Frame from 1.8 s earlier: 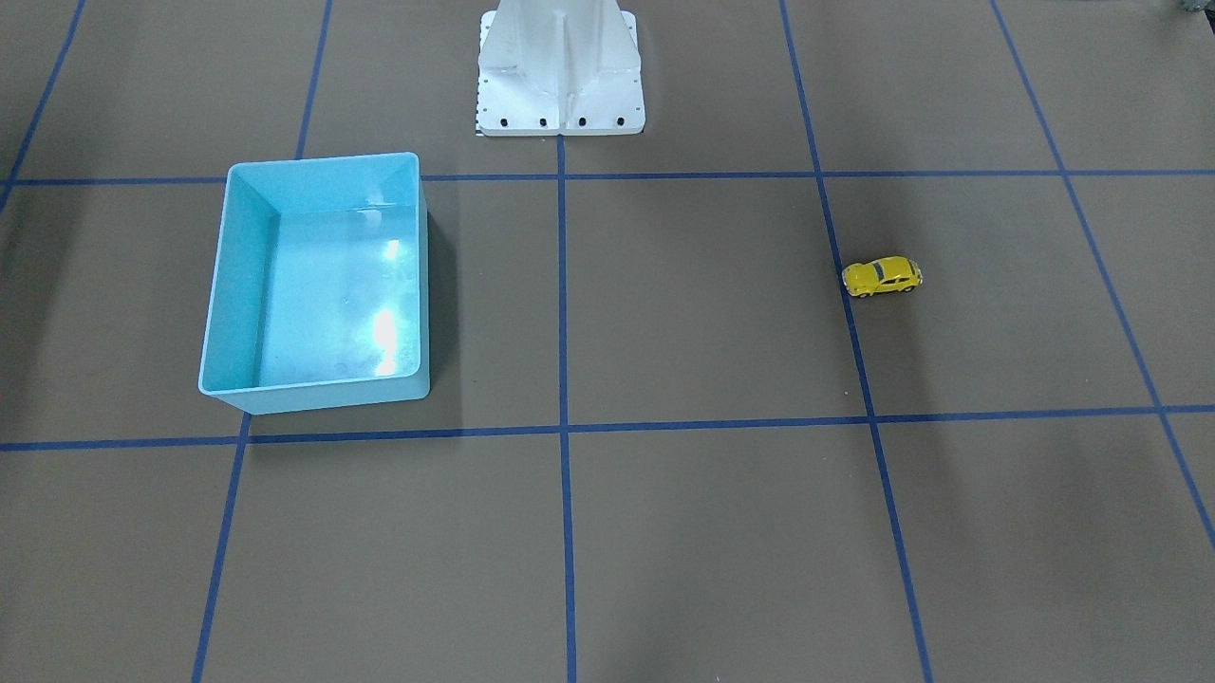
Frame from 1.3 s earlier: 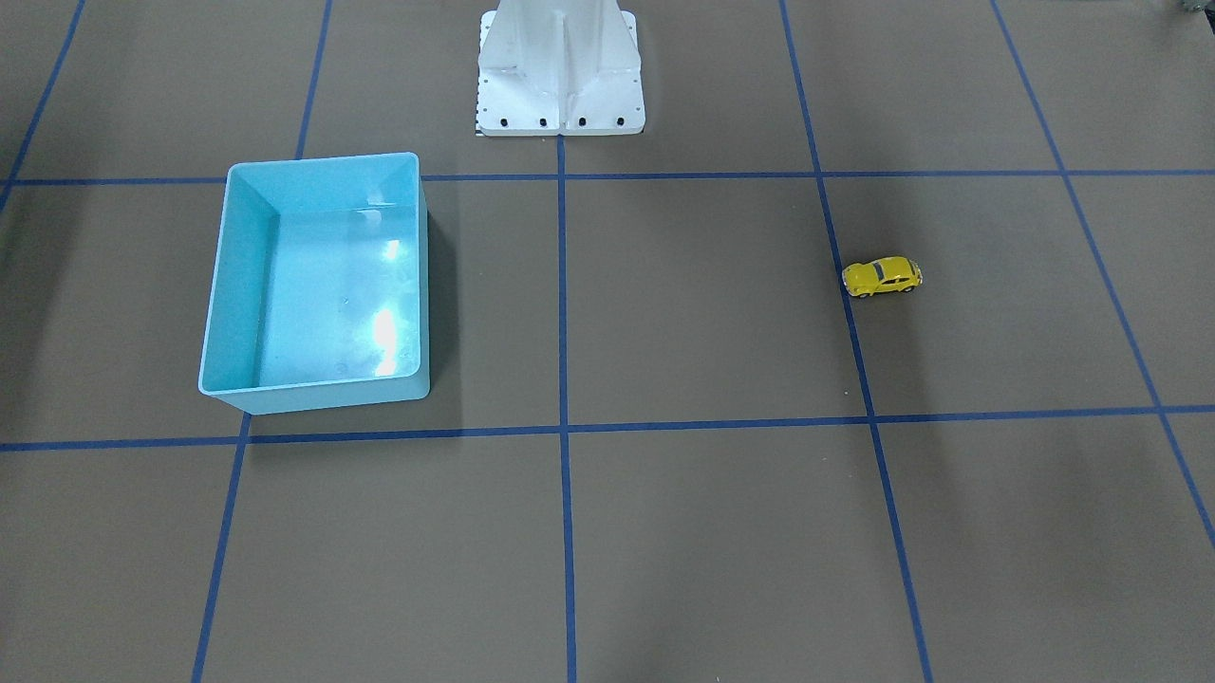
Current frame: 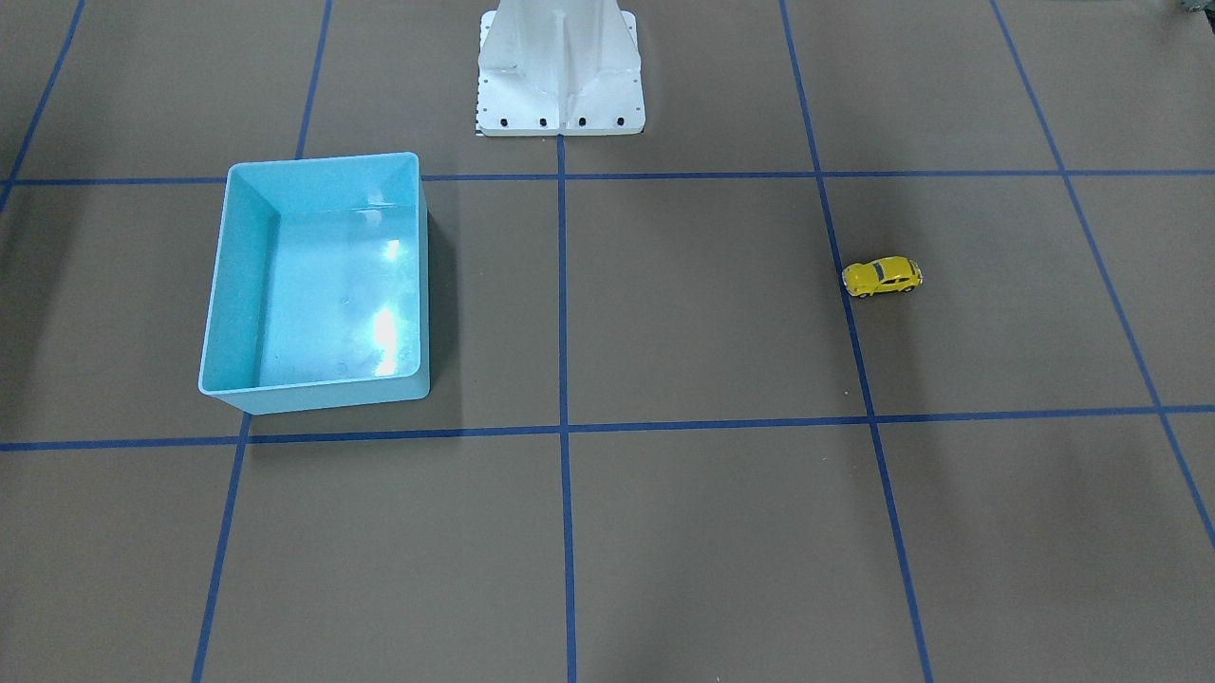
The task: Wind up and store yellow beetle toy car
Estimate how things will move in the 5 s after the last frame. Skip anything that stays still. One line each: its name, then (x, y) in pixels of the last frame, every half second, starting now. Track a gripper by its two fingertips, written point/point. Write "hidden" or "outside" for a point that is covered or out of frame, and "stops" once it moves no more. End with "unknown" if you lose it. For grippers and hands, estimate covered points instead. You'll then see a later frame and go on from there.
robot's left gripper: outside outside outside outside/(1173, 259) (987, 280)/(918, 232) (894, 288)/(855, 229) (856, 282)/(836, 223) (872, 286)/(853, 230) (875, 302)/(857, 246) (876, 310)/(859, 255) (875, 312)/(858, 258)

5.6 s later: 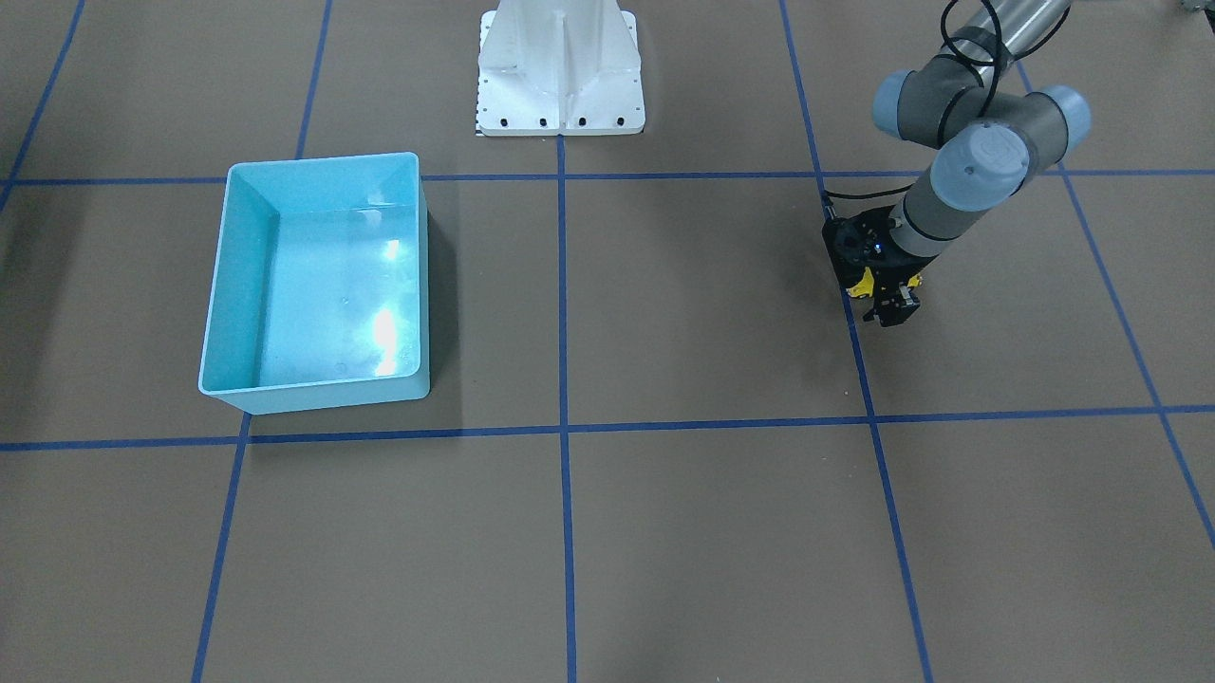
robot's left gripper: (865, 318)/(846, 266) (864, 307)/(847, 254) (865, 302)/(848, 250) (866, 303)/(850, 254) (865, 296)/(855, 266) (865, 283)/(855, 253) (857, 281)/(848, 251) (843, 290)/(836, 260) stops

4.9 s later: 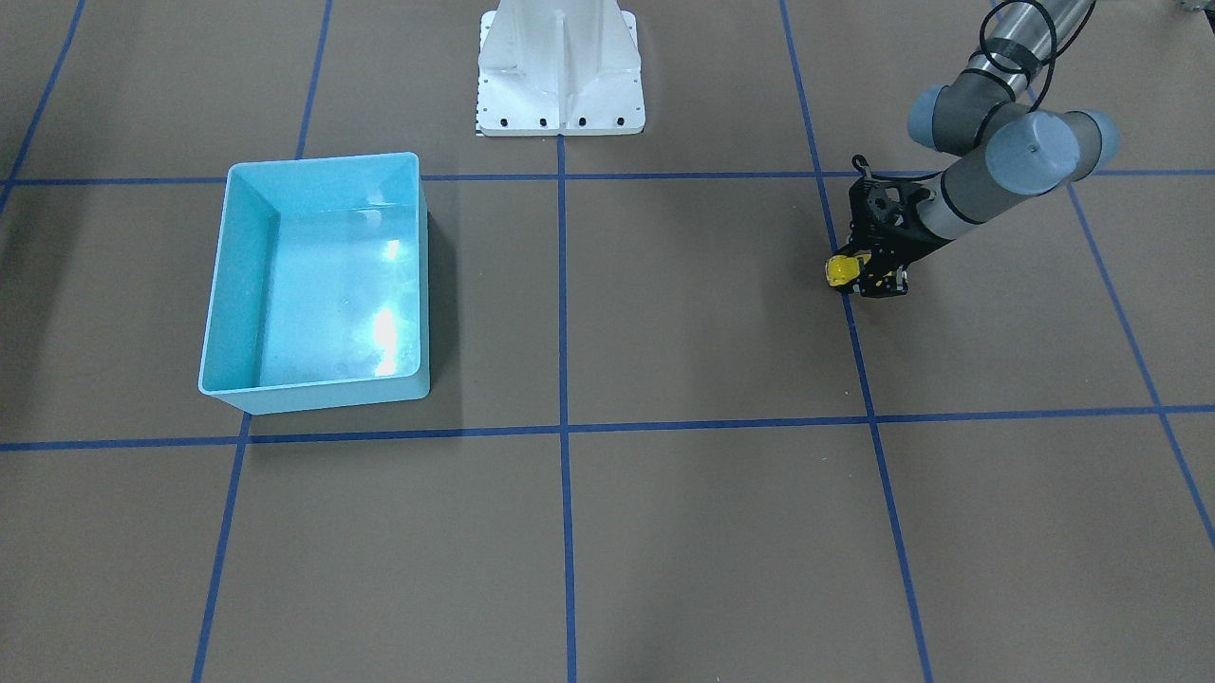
yellow beetle toy car: (866, 273) (886, 266) (949, 272) (894, 273) (799, 272) (703, 271) (652, 271) (630, 271) stops
robot's left gripper: (841, 290)/(837, 260) (861, 284)/(857, 254) (920, 291)/(913, 261) (1009, 297)/(992, 242) (1028, 295)/(1008, 238) (1029, 297)/(1009, 240) (1046, 305)/(1017, 245) (1059, 314)/(1016, 254) (1100, 312)/(1041, 262) (1199, 307)/(1122, 276) outside/(1187, 272)
robot's right gripper: outside outside outside outside outside outside outside outside outside outside (126, 301)/(57, 359)

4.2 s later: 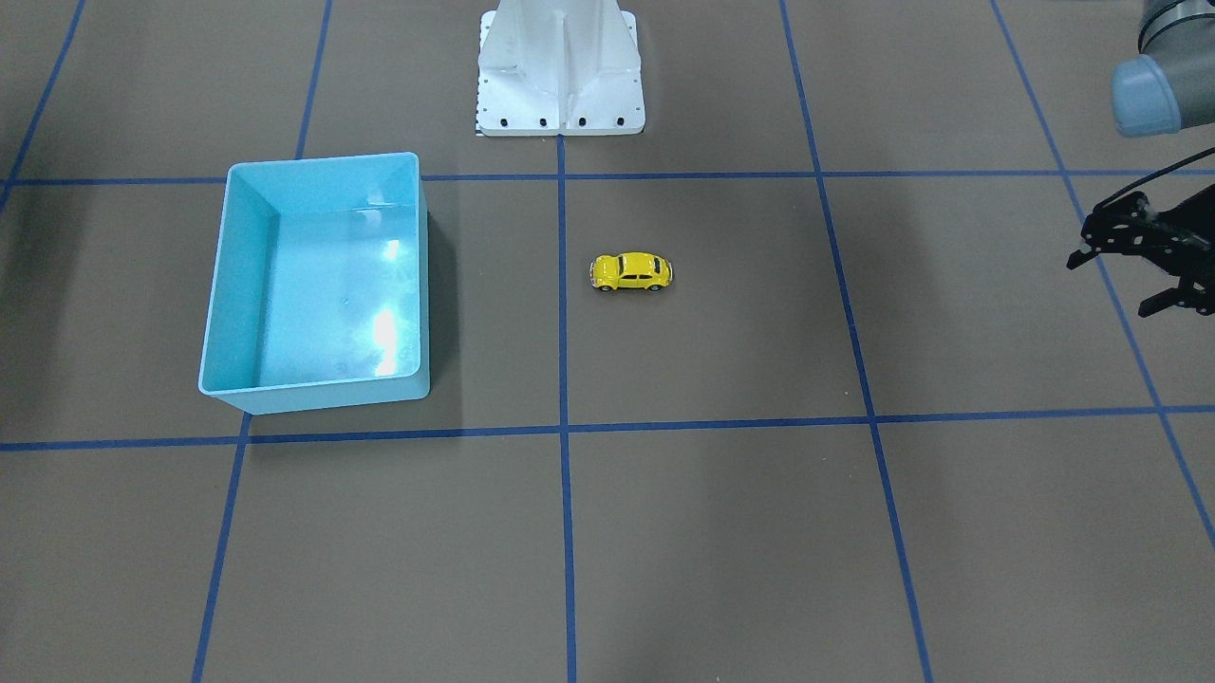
robot's left gripper: (1138, 311)/(1072, 267) outside/(1148, 277) outside outside outside stops
robot's right gripper: outside outside (205, 301)/(142, 362) (365, 269)/(320, 334) (420, 270)/(401, 335) (416, 282)/(397, 349) (388, 280)/(364, 350) (420, 257)/(395, 324) (540, 227)/(520, 285) (616, 230)/(601, 287) (632, 223)/(620, 278)

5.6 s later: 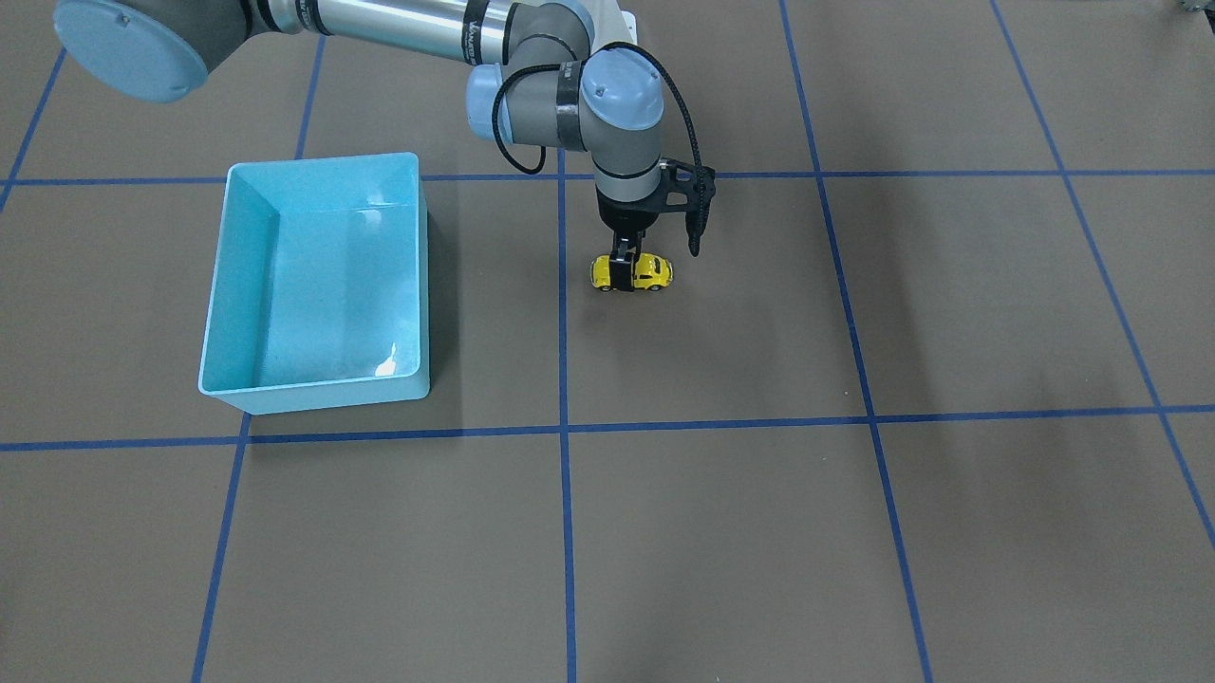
yellow beetle toy car: (630, 271) (635, 268) (639, 265) (593, 259) (492, 248) (390, 238) (334, 242) (347, 269) (357, 286) stops
robot's right gripper: (636, 241)/(626, 292) (638, 246)/(629, 292) (635, 257)/(629, 290) (625, 237)/(619, 263) (461, 205)/(451, 236) (308, 195)/(301, 227) (338, 251)/(334, 282) (349, 274)/(347, 303) (351, 274)/(349, 305) (336, 246)/(329, 308) (154, 262)/(115, 331)

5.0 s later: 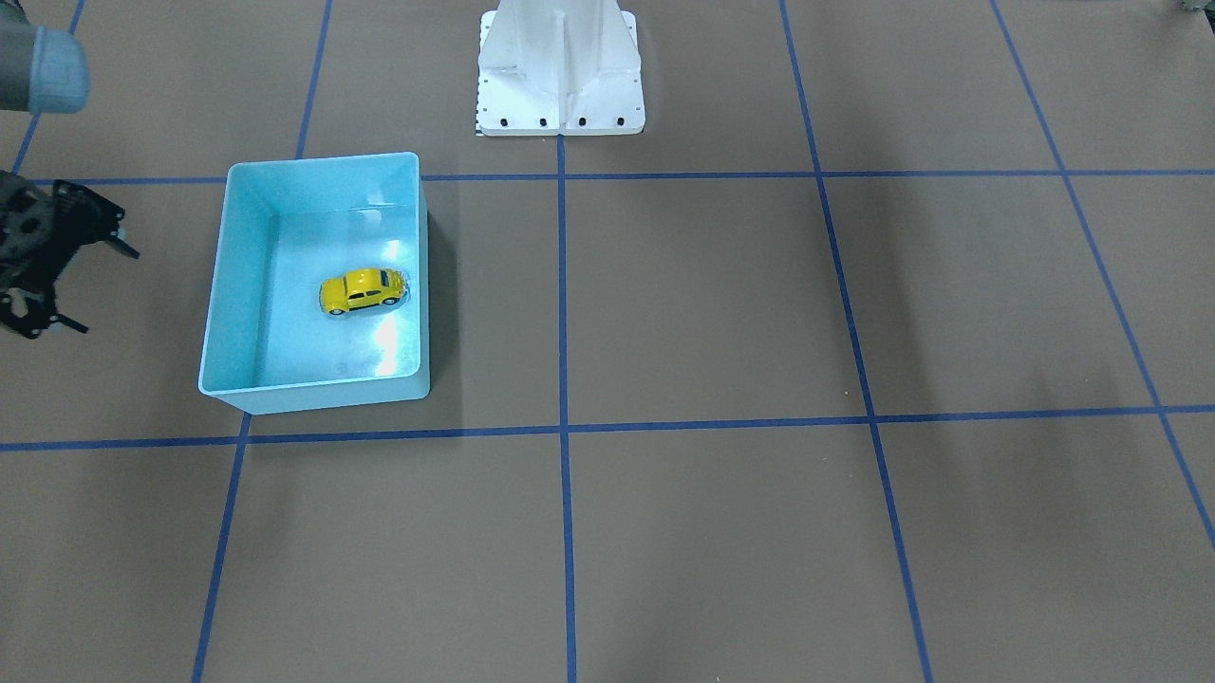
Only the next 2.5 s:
robot's right gripper: (132, 264)/(88, 332) outside outside outside outside outside

